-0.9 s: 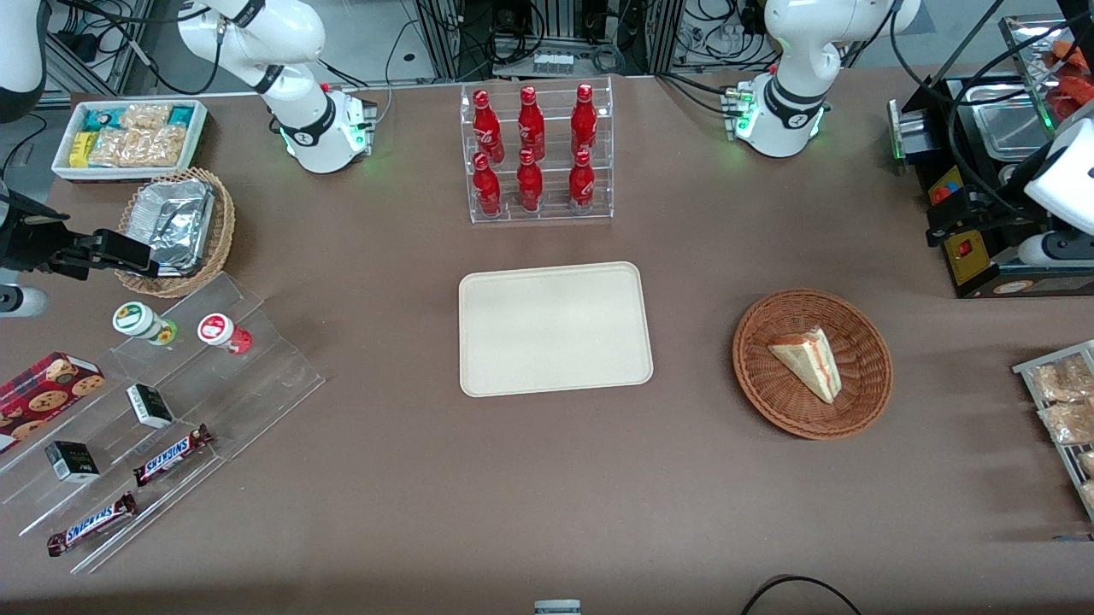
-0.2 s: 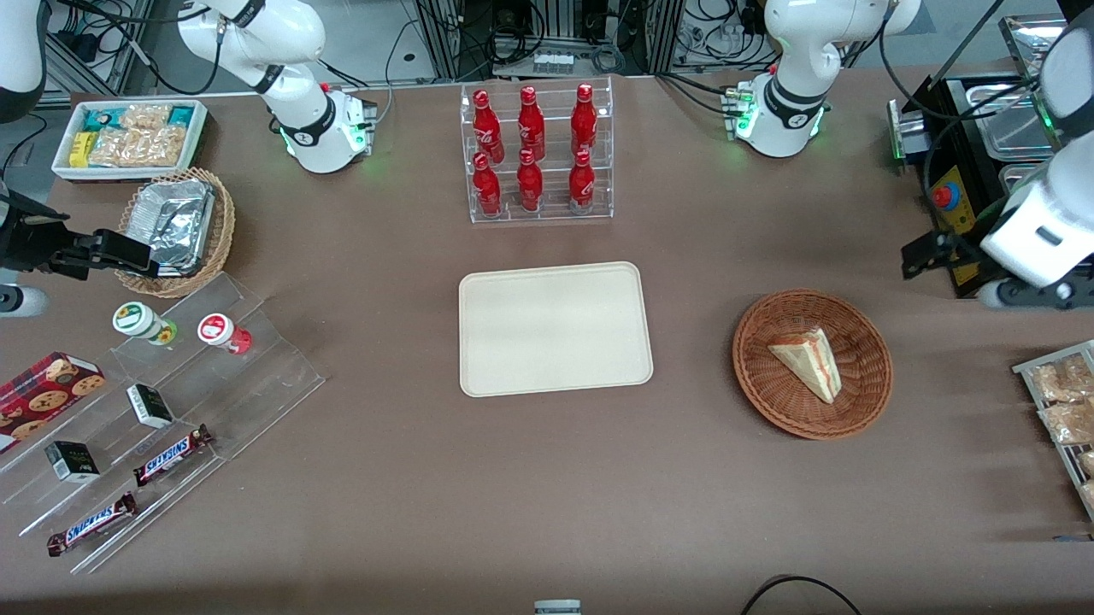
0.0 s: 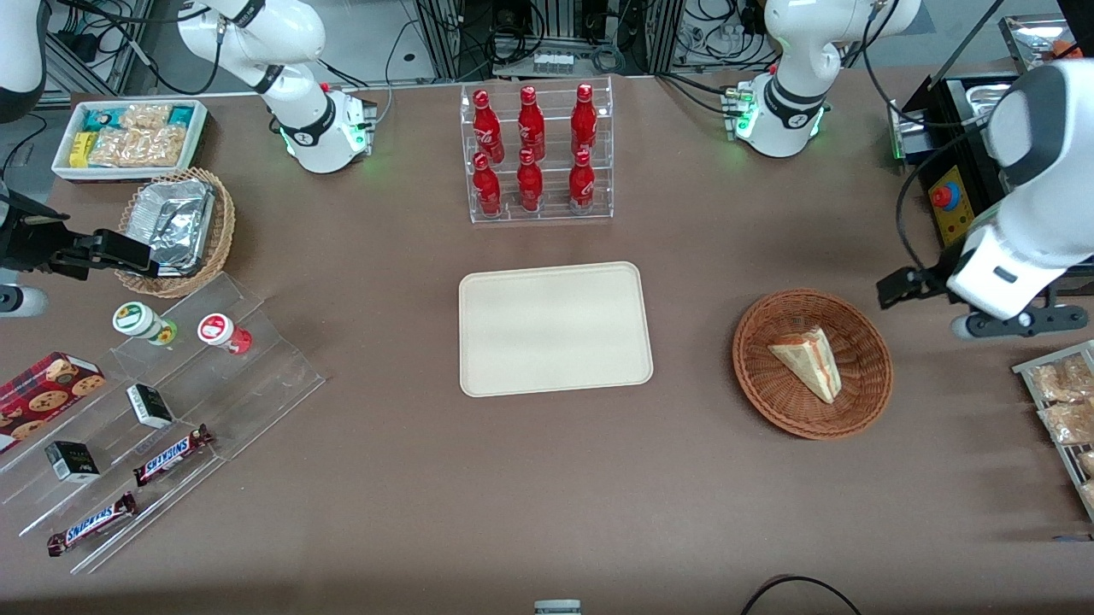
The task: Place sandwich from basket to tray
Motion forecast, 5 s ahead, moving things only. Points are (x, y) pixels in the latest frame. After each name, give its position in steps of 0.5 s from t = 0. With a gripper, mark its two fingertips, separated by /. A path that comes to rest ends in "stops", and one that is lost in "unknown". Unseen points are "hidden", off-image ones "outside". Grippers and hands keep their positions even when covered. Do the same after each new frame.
triangular sandwich: (810, 362) (810, 362) (810, 362) (810, 362) (810, 363) (812, 365) (820, 367) (726, 355) (632, 342) (578, 332) (559, 324)
gripper: (885, 301)/(948, 296) (844, 341)/(890, 319) (816, 353)/(855, 330) (796, 358)/(834, 336) (790, 358)/(827, 337) (800, 356)/(814, 348) (810, 357)/(823, 350) (719, 326)/(735, 322) (607, 307)/(622, 306) (560, 309)/(575, 309) (552, 306)/(565, 307)

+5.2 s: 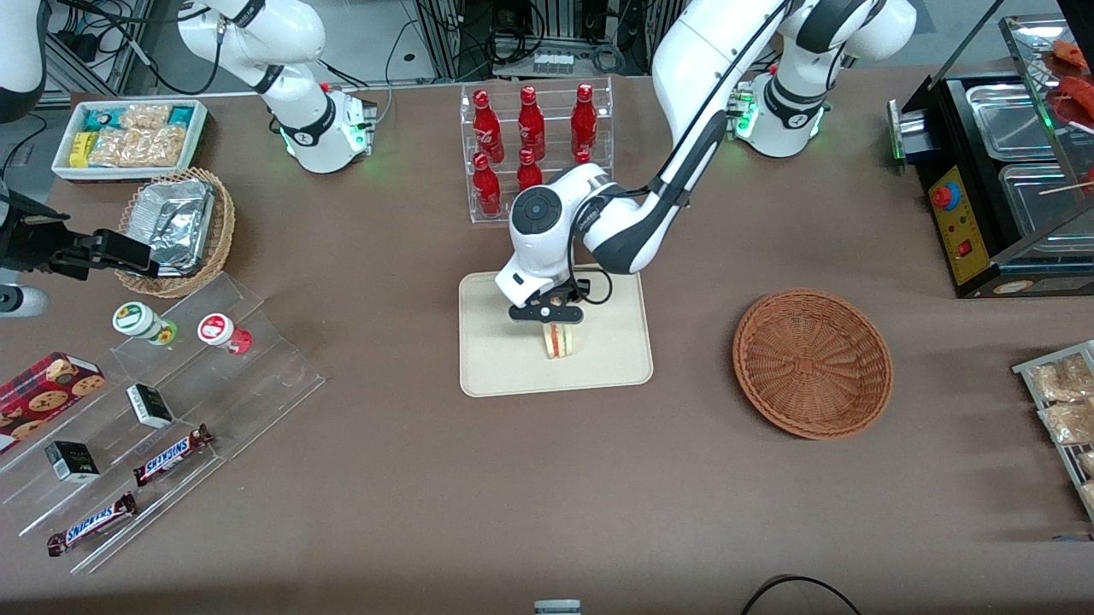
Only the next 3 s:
gripper: (549, 304)/(565, 305) (539, 306)/(576, 307) (555, 311)/(604, 308) (636, 305)/(694, 296) (756, 284)/(822, 280) (850, 260)/(919, 263) (905, 251)/(976, 255)

